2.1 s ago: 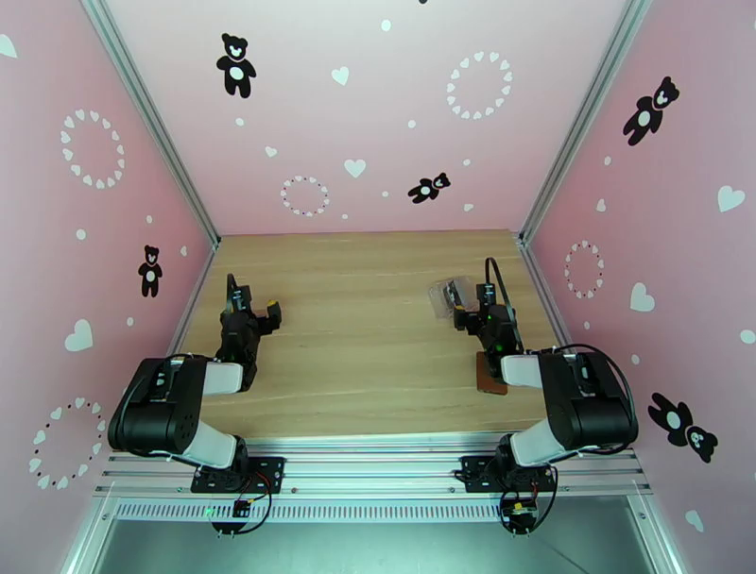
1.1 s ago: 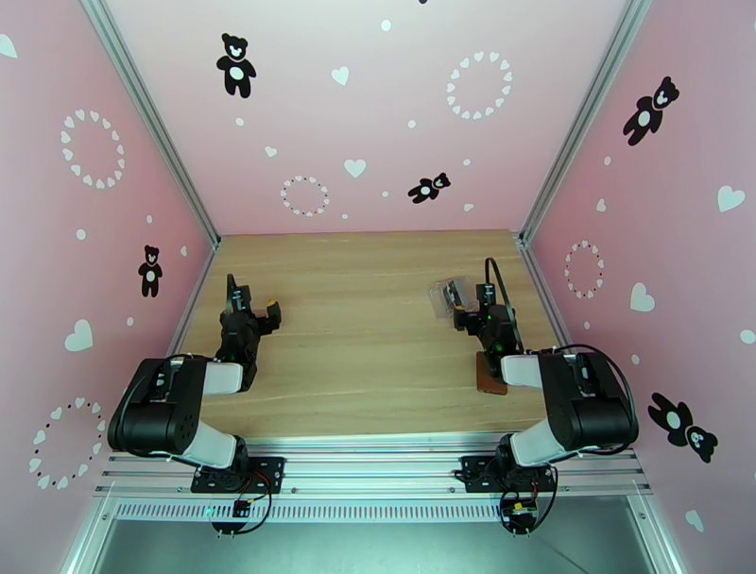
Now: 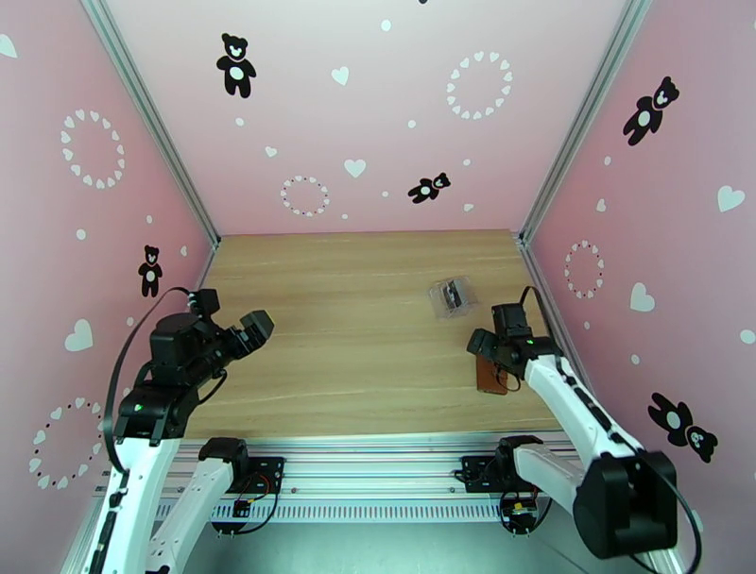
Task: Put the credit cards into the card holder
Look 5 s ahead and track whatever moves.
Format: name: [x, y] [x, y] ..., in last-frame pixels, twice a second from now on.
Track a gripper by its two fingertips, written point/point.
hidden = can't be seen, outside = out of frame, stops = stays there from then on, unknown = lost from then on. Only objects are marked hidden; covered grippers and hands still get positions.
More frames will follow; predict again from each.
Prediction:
brown leather card holder: [491, 373] [477, 372] [415, 371] [385, 379] [378, 379] [373, 379] stops
left gripper: [267, 319]/[268, 324] [274, 322]/[275, 327] [275, 323]/[276, 328] [284, 333]/[285, 338] [307, 357]/[307, 361] [330, 369]/[330, 374] [354, 378]/[354, 383] stops
right gripper: [469, 344]/[470, 339] [442, 362]/[442, 358] [388, 364]/[388, 360] [384, 363]/[384, 359] [369, 378]/[369, 373] [365, 373]/[366, 368] [370, 363]/[371, 358] [365, 364]/[365, 356] [366, 372]/[365, 360] [365, 378]/[365, 364] [367, 378]/[367, 368]

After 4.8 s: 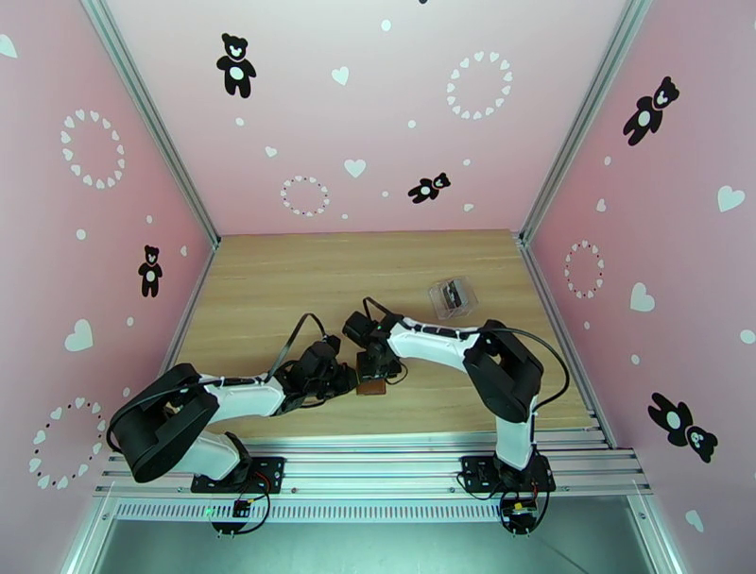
brown leather card holder: [371, 374] [371, 374] [371, 374] [370, 372] [378, 371] [358, 377] [354, 383] [343, 382] [355, 379] [348, 381] [334, 385]
left gripper: [357, 377]/[357, 381] [357, 377]/[357, 381] [357, 377]/[357, 381] [358, 376]/[358, 380] [356, 377]/[356, 381] [332, 374]/[332, 379] [319, 375]/[319, 380] [327, 381]/[327, 385] [344, 371]/[344, 376] [335, 370]/[335, 375] [319, 371]/[319, 376]
right gripper: [366, 379]/[366, 366] [367, 377]/[367, 370] [370, 373]/[370, 367] [373, 366]/[373, 361] [391, 363]/[391, 358] [375, 360]/[375, 355] [355, 363]/[355, 358] [351, 362]/[351, 357] [356, 364]/[356, 360] [348, 364]/[348, 359] [337, 363]/[337, 358]

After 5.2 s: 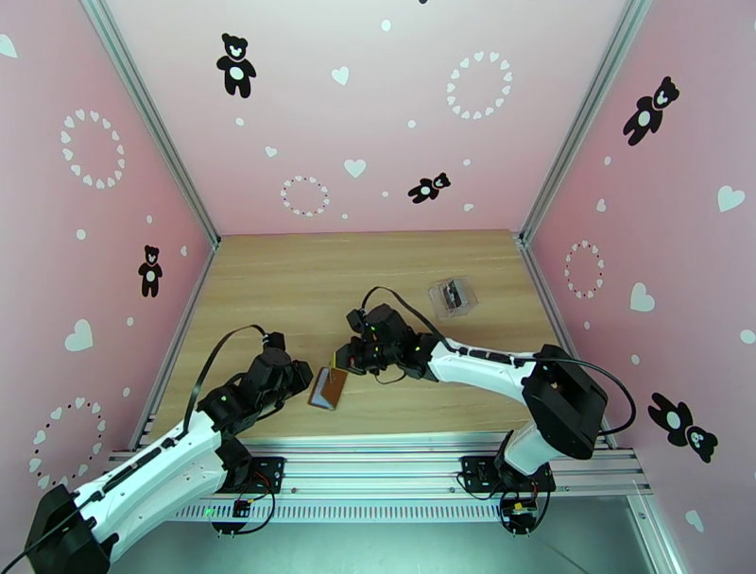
brown leather card holder: [328, 386] [336, 383] [344, 380] [350, 377] [356, 375] [364, 374] [366, 375] [365, 377] stops
left gripper: [312, 372]/[312, 377] [319, 372]/[319, 377] [326, 372]/[326, 377] [345, 370]/[345, 374] [364, 368]/[364, 372] [372, 369]/[372, 373] [372, 370]/[372, 375] [365, 375]/[365, 380] [354, 378]/[354, 382] [350, 377]/[350, 382] [347, 377]/[347, 381]
right gripper: [333, 363]/[333, 358] [352, 362]/[352, 357] [371, 360]/[371, 356] [381, 363]/[381, 359] [388, 363]/[388, 358] [390, 356]/[390, 351] [384, 365]/[384, 360] [381, 377]/[381, 372] [379, 375]/[379, 370] [382, 374]/[382, 369] [397, 359]/[398, 354]

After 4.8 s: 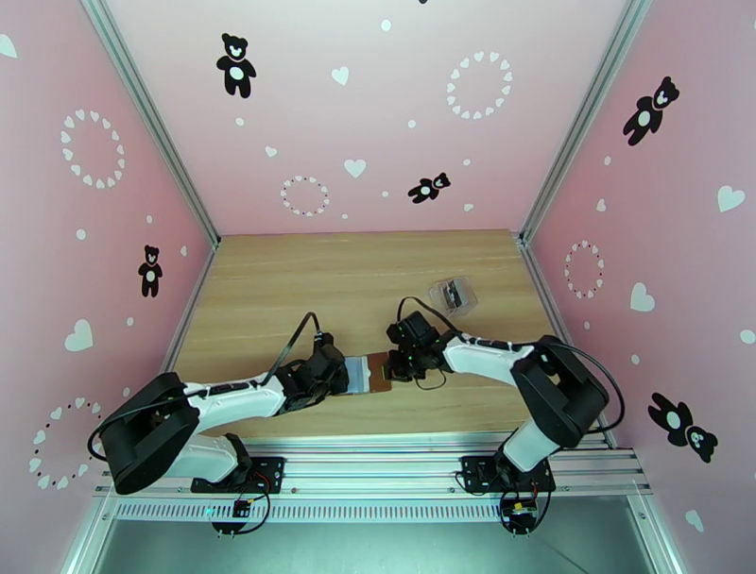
clear plastic stand with cards: [452, 298] [452, 298] [452, 298] [452, 298] [439, 293] [383, 306] stops
right gripper: [384, 373]/[384, 369] [418, 337]/[419, 333] [452, 301]/[454, 297] [465, 285]/[468, 280] [455, 288]/[455, 283] [396, 294]/[396, 289] [383, 294]/[383, 289] [373, 295]/[372, 289] [369, 298]/[367, 292] [373, 305]/[370, 297] [377, 307]/[374, 300]

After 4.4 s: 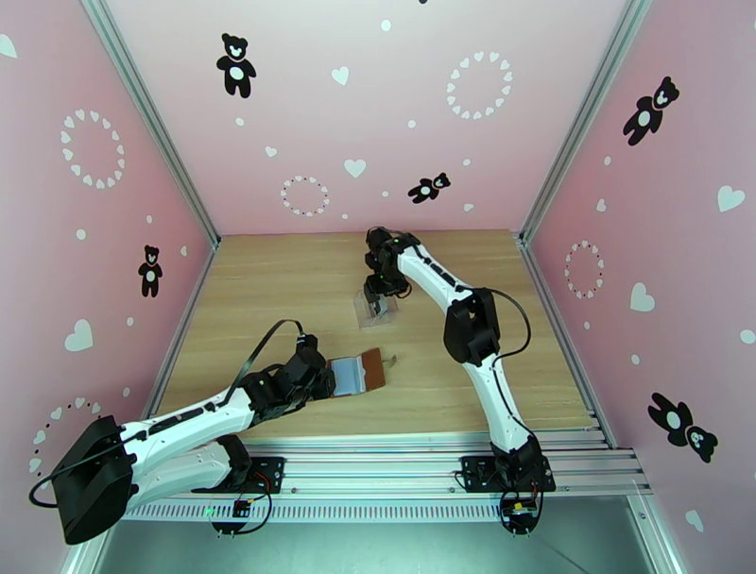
right gripper: [372, 305]/[370, 296] [376, 307]/[373, 299] [380, 309]/[376, 302] [384, 311]/[379, 305] [389, 310]/[384, 304] [392, 308]/[386, 302] [386, 306]/[379, 300] [371, 308]/[366, 301] [364, 307]/[360, 301] [366, 308]/[363, 302] [371, 311]/[366, 305]

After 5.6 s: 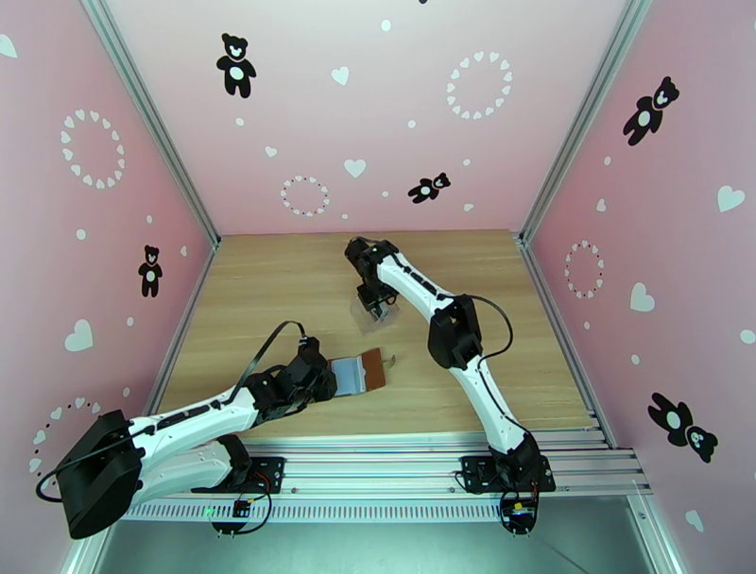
clear plastic stand with cards: [374, 312] [380, 311] [384, 309] [387, 307] [391, 305] [391, 305] [391, 305] [394, 307] stops
right gripper: [376, 315]/[371, 308] [383, 315]/[378, 309] [387, 313]/[382, 307] [391, 311]/[386, 305] [395, 308]/[390, 302] [387, 302]/[383, 296] [382, 301]/[379, 295] [387, 303]/[384, 297] [391, 304]/[389, 298] stops

